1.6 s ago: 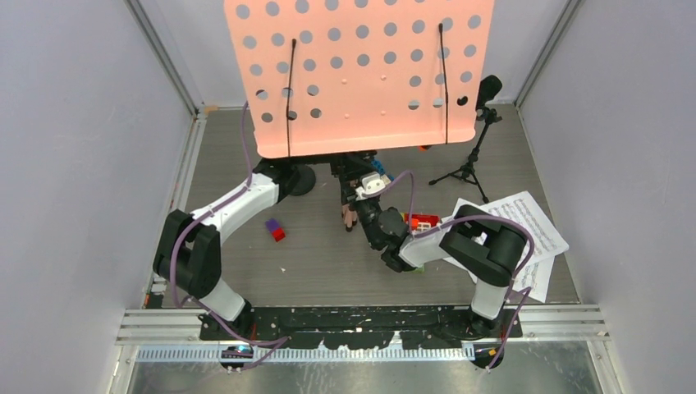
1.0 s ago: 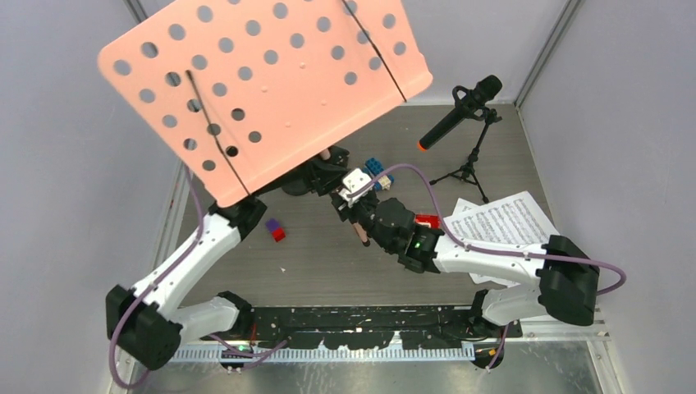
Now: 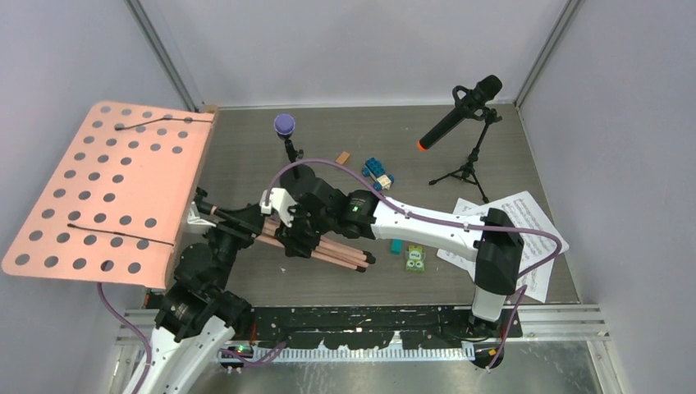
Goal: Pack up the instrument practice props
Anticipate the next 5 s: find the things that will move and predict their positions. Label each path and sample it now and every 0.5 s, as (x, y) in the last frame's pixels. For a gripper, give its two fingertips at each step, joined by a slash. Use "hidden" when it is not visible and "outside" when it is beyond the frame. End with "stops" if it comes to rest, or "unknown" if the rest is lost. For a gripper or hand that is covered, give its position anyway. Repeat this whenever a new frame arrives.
pink perforated music stand: (145, 200) (158, 207) (177, 212) (186, 206) (210, 191) (239, 174) (251, 172) (250, 176) stops
robot's left gripper: (255, 210)/(265, 202) (252, 220)/(261, 207) (258, 222)/(266, 207) (259, 221)/(267, 205) (259, 232)/(275, 207) (255, 229)/(272, 204) (240, 211)/(260, 188) (236, 213)/(263, 196) (259, 209)/(287, 200) (277, 175)/(303, 171) (281, 148)/(302, 144)
robot's right gripper: (288, 249)/(293, 232) (287, 250)/(292, 234) (294, 247)/(298, 233) (294, 242)/(298, 230) (301, 208)/(310, 197) (302, 184)/(311, 176) (303, 202)/(312, 193) (291, 201)/(311, 177) (338, 215)/(363, 198) (360, 212)/(387, 199) (386, 212)/(411, 201)

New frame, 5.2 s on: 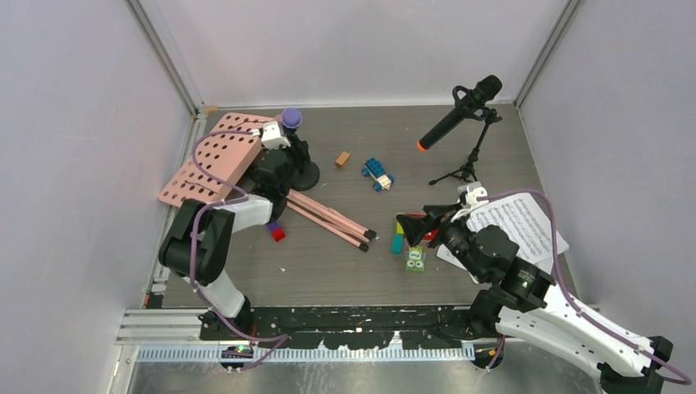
purple toy microphone: (291, 119) (298, 115) (310, 120) (303, 147) (298, 196) (314, 204) (330, 218) stops
black round-base microphone stand: (300, 161) (307, 159) (318, 163) (316, 185) (311, 234) (318, 243) (329, 248) stops
robot's left gripper: (289, 144)/(303, 141) (298, 138)/(307, 137) (320, 136)/(328, 138) (307, 167)/(314, 173) (310, 218)/(315, 223) (322, 224)/(327, 230) (330, 226)/(338, 238) (313, 219)/(334, 241) (311, 219)/(330, 243) (316, 220)/(334, 241) (324, 225)/(338, 240)
robot's right gripper: (397, 215)/(422, 206) (407, 219)/(432, 211) (406, 222)/(430, 212) (407, 222)/(433, 211) (405, 222)/(432, 210) (403, 220)/(431, 206) (391, 222)/(419, 203) (370, 226)/(394, 200) (375, 220)/(400, 195) stops

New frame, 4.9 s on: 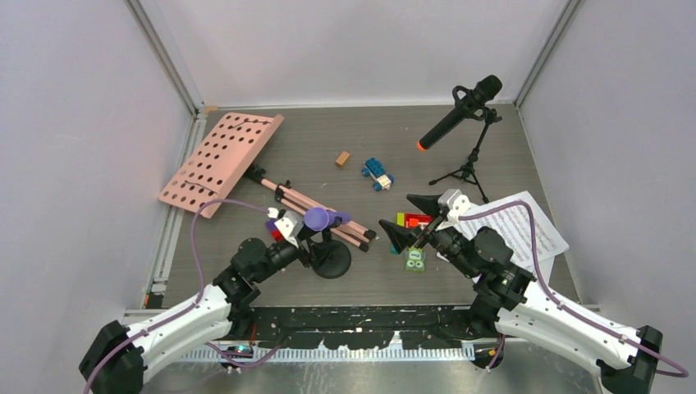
purple toy microphone: (325, 219) (325, 219) (324, 219) (329, 228) (331, 229) (327, 232) (326, 233) (326, 231) (327, 232) stops
black round-base microphone stand: (329, 249) (329, 249) (329, 250) (332, 258) (333, 258) (332, 258) (332, 257) (333, 255) (336, 256) (341, 257) (345, 256)
robot's left gripper: (324, 225)/(338, 241) (324, 220)/(337, 233) (330, 226)/(336, 232) (336, 235)/(340, 243) (337, 236)/(341, 243) (336, 234)/(339, 241) (335, 234)/(339, 240) (338, 230)/(343, 236) (343, 231)/(347, 238) (345, 233)/(349, 240) (350, 231)/(353, 238)
robot's right gripper: (380, 220)/(405, 196) (374, 226)/(397, 201) (372, 233)/(394, 205) (345, 243)/(354, 204) (319, 247)/(322, 208) (315, 240)/(316, 222) (313, 241)/(316, 220) (315, 240)/(317, 218) (317, 243)/(320, 221) stops

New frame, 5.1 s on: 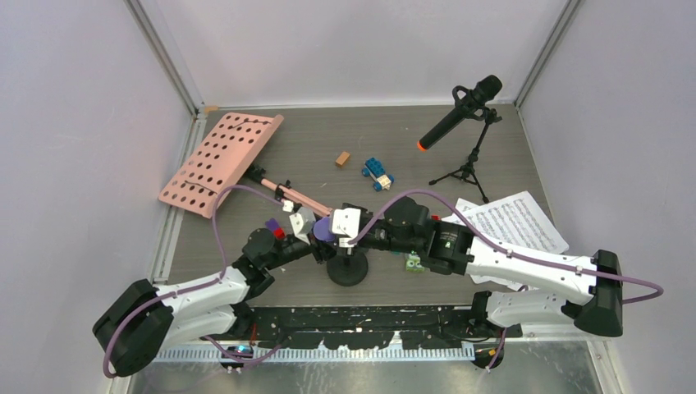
purple toy microphone: (333, 229) (342, 226) (380, 194) (413, 174) (422, 213) (404, 232) (385, 250) (384, 248) (384, 245) stops
black round-base microphone stand: (346, 256) (341, 257) (342, 256) (341, 256) (328, 262) (324, 264) (321, 265) (318, 258) (316, 250) (315, 208) (318, 152)
robot's left gripper: (351, 230)/(354, 237) (351, 233)/(354, 240) (350, 231)/(354, 238) (341, 231)/(345, 237) (327, 238)/(331, 244) (320, 239)/(324, 246) (318, 240)/(323, 246) (316, 241)/(320, 247) (313, 239)/(318, 244) (328, 178)/(335, 183) (322, 117)/(328, 120)
robot's right gripper: (322, 240)/(325, 218) (326, 238)/(330, 214) (344, 206)/(352, 173) (392, 164)/(411, 147) (409, 194)/(429, 189) (391, 210)/(408, 210) (375, 222)/(391, 223) (376, 220)/(391, 220) (368, 215)/(397, 215) (377, 201)/(407, 201) (394, 220)/(424, 221)

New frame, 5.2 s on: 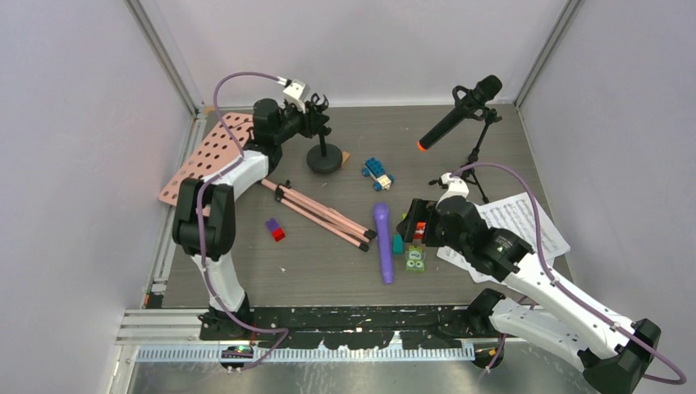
black round-base microphone stand: (323, 143) (318, 118) (315, 127) stops
black microphone on tripod: (465, 127) (465, 127) (465, 127) (465, 127) (465, 127) (465, 127) (465, 127) (465, 127) (465, 127) (457, 116) (448, 103)
robot's left gripper: (321, 112)/(327, 115) (314, 89)/(319, 92) (314, 100)/(321, 104) (301, 102)/(324, 114) (289, 124)/(317, 132) (295, 182)/(318, 177) (292, 188)/(314, 184) (291, 193)/(314, 189) (291, 194)/(314, 190) (290, 194)/(314, 192) (282, 187)/(307, 187)
robot's right gripper: (399, 227)/(428, 229) (399, 231)/(428, 233) (398, 232)/(427, 233) (400, 233)/(430, 234) (407, 224)/(439, 221) (410, 198)/(443, 195) (468, 164)/(499, 175) (469, 147)/(498, 155) (476, 137)/(490, 140) (486, 133)/(491, 134) (472, 109)/(477, 109)

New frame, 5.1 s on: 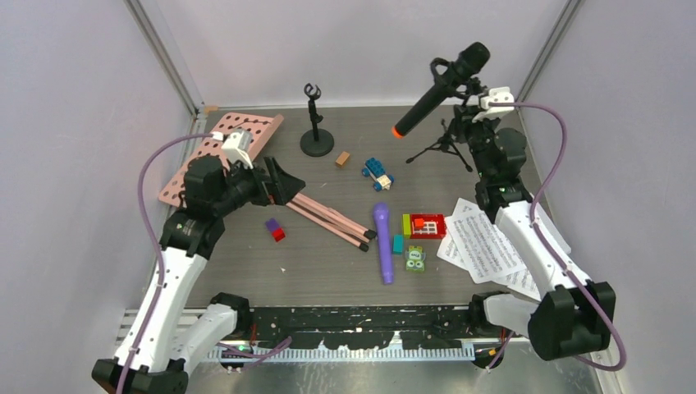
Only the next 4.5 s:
black microphone on tripod: (446, 100) (381, 145) (338, 201) (304, 239) (294, 236) (295, 229) stops
robot's left gripper: (276, 181)/(303, 182) (210, 175)/(248, 177) (218, 190)/(256, 188) (214, 192)/(253, 190) (216, 193)/(255, 194) (198, 194)/(240, 195) (203, 193)/(242, 196) (244, 188)/(272, 210) (258, 190)/(284, 207) (266, 197)/(291, 215)
robot's right gripper: (456, 106)/(461, 105) (380, 145)/(384, 143) (327, 221)/(330, 217) (315, 232)/(318, 229) (306, 223)/(309, 220) (310, 218)/(320, 212) (309, 231)/(337, 210) (333, 236)/(361, 215) (346, 234)/(374, 214) (343, 236)/(372, 217)

